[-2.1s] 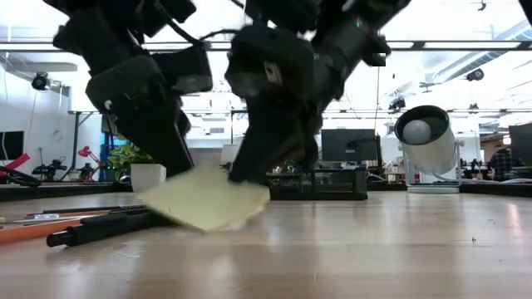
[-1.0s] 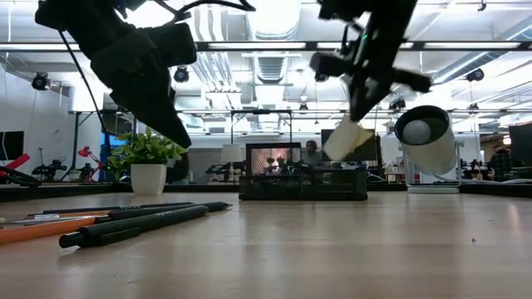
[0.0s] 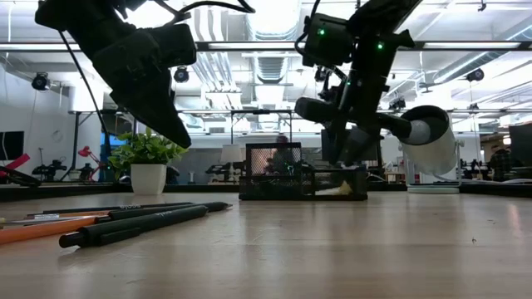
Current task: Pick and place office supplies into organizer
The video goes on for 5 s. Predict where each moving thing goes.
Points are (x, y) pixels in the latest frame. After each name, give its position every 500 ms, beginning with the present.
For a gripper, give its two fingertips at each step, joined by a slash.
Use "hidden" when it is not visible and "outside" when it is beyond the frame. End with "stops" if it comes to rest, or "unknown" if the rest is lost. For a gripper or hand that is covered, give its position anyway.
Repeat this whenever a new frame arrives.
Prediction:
robot's left gripper: (189, 144)/(189, 141) (132, 179)/(125, 176) (89, 198)/(78, 191) (101, 191)/(95, 181) (89, 175)/(87, 165) (34, 185)/(31, 174) (12, 203)/(6, 192) (4, 222)/outside (32, 220)/(32, 212) (36, 203)/(36, 194) (42, 185)/(38, 171)
robot's right gripper: (332, 167)/(344, 169) (339, 149)/(343, 149) (257, 120)/(261, 126) (200, 141)/(204, 142) (200, 185)/(200, 185) (188, 183)/(188, 183) (186, 200)/(186, 199) (189, 194)/(189, 193) (188, 204)/(188, 204) (187, 211)/(187, 211) (187, 212)/(187, 212)

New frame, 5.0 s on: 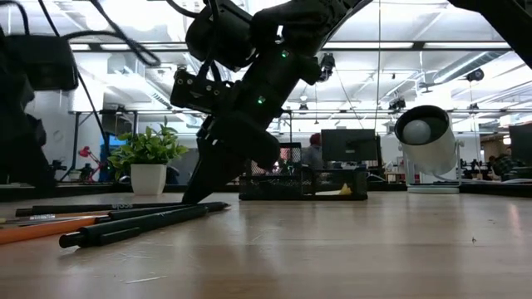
black pen: (102, 209) (74, 206) (46, 203) (46, 203) (41, 202) (56, 208) (61, 210) (63, 210) (63, 210) (63, 201) (81, 208)
robot's left gripper: (42, 185)/(38, 171) (33, 212)/(27, 203) (35, 165)/(43, 162) (49, 184)/(63, 180) (68, 207)/(82, 206) (116, 179)/(124, 166) outside outside outside outside outside
robot's right gripper: (187, 212)/(187, 212) (190, 216)/(190, 215) (176, 181)/(176, 181) (170, 119)/(171, 120) (184, 129)/(185, 129) (191, 134)/(191, 134) (193, 138)/(194, 138) (190, 141)/(191, 141) (189, 141)/(190, 141) (186, 140)/(186, 140) (200, 155)/(199, 157)

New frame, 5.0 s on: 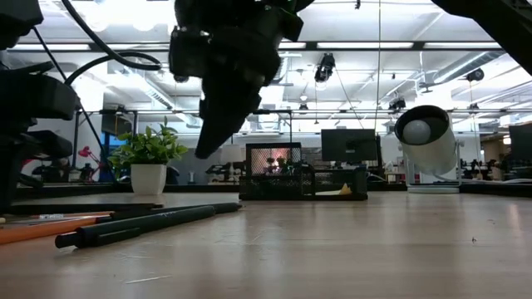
black pen: (81, 208) (89, 208) (97, 208) (101, 208) (105, 205) (113, 203) (120, 207) (140, 207) (150, 207) stops
orange pencil with eraser: (110, 213) (110, 213) (110, 213) (110, 213) (110, 213) (110, 213) (115, 213) (140, 211) (142, 211) (142, 211) (153, 211)
black pen: (170, 213) (170, 213) (170, 213) (170, 213) (170, 213) (170, 213) (171, 213) (175, 213) (175, 213) (175, 213) (187, 216)
robot's left gripper: outside (12, 187)/(10, 187) (14, 225)/(12, 225) (31, 181)/(29, 181) (29, 206)/(28, 205) (27, 220)/(25, 220) (38, 212)/(36, 212) (53, 224)/(52, 224) (61, 205)/(60, 204) (68, 198)/(67, 198) (69, 203)/(68, 203)
robot's right gripper: (200, 155)/(199, 157) (199, 159)/(198, 162) (198, 159)/(198, 162) (199, 161)/(199, 163) (200, 166)/(201, 168) (220, 165)/(219, 167) (179, 166)/(181, 171) (182, 216)/(186, 214) (195, 229)/(196, 229) (188, 214)/(189, 212) (205, 214)/(200, 209)

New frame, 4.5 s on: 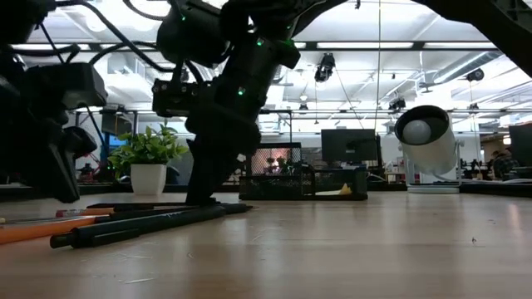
black pen: (154, 206) (153, 206) (151, 207) (151, 207) (148, 207) (163, 206) (209, 130) (295, 112) (294, 142) (279, 163) (279, 163)
orange pencil with eraser: (142, 211) (153, 211) (165, 212) (180, 210) (180, 211) (175, 211) stops
black pen: (175, 213) (187, 216) (199, 218) stops
robot's left gripper: (68, 198)/(67, 198) (69, 203)/(68, 203) (72, 199)/(71, 199) (72, 200)/(71, 200) (72, 200)/(71, 200) (73, 199)/(72, 199) (78, 177)/(77, 176) (95, 160)/(95, 160) (96, 164)/(96, 164) stops
robot's right gripper: (188, 214)/(189, 212) (205, 214)/(200, 209) (202, 215)/(198, 214) (191, 220)/(197, 213) (206, 240)/(208, 236) (205, 214)/(205, 214) (240, 128)/(240, 128) (313, 102)/(313, 102) (315, 121)/(315, 121) (295, 121)/(291, 118) (288, 133)/(281, 140)

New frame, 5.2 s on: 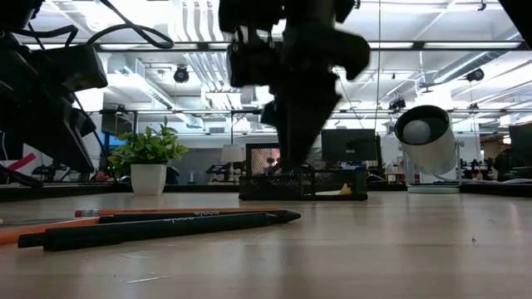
orange pencil with eraser: (175, 211) (175, 211) (175, 211) (174, 211) (174, 211) (173, 212) (173, 212) (173, 212) (173, 212) (174, 212) (175, 200)
robot's left gripper: (87, 168)/(86, 167) (88, 166)/(87, 165) (88, 166)/(87, 165) (88, 166)/(88, 166) (96, 158)/(95, 157) (96, 168)/(95, 168) (97, 179)/(96, 178) (99, 170)/(99, 170) stops
robot's right gripper: (294, 168)/(288, 172) (280, 202)/(280, 202) (287, 206)/(287, 206) (276, 204)/(276, 204) (278, 217)/(278, 217) (277, 187)/(277, 187) (273, 195)/(273, 195) (279, 203)/(277, 202) (283, 208)/(282, 207) (277, 209)/(276, 209) (279, 215)/(278, 214)

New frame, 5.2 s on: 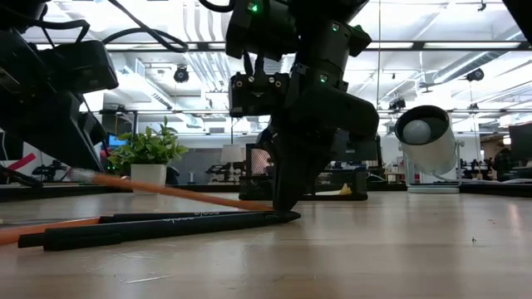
orange pencil with eraser: (175, 192) (173, 191) (172, 191) (170, 196) (170, 202) (170, 198) (197, 135) (229, 107) (253, 139) (261, 154) (261, 154)
robot's left gripper: (96, 171)/(95, 170) (87, 138)/(85, 136) (87, 152)/(70, 132) (83, 194)/(64, 182) (84, 190)/(76, 185) (72, 205)/(71, 204) (136, 115)/(135, 115) (195, 84)/(195, 84) (230, 109)/(230, 109) (243, 107)/(238, 112) (174, 62)/(169, 59)
robot's right gripper: (281, 219)/(281, 218) (281, 219)/(280, 219) (279, 220)/(278, 219) (274, 219)/(273, 218) (274, 219)/(273, 218) (276, 213)/(275, 212) (296, 117)/(296, 117) (323, 85)/(324, 85) (323, 88)/(324, 88) (325, 90)/(326, 90) (315, 100)/(314, 101)

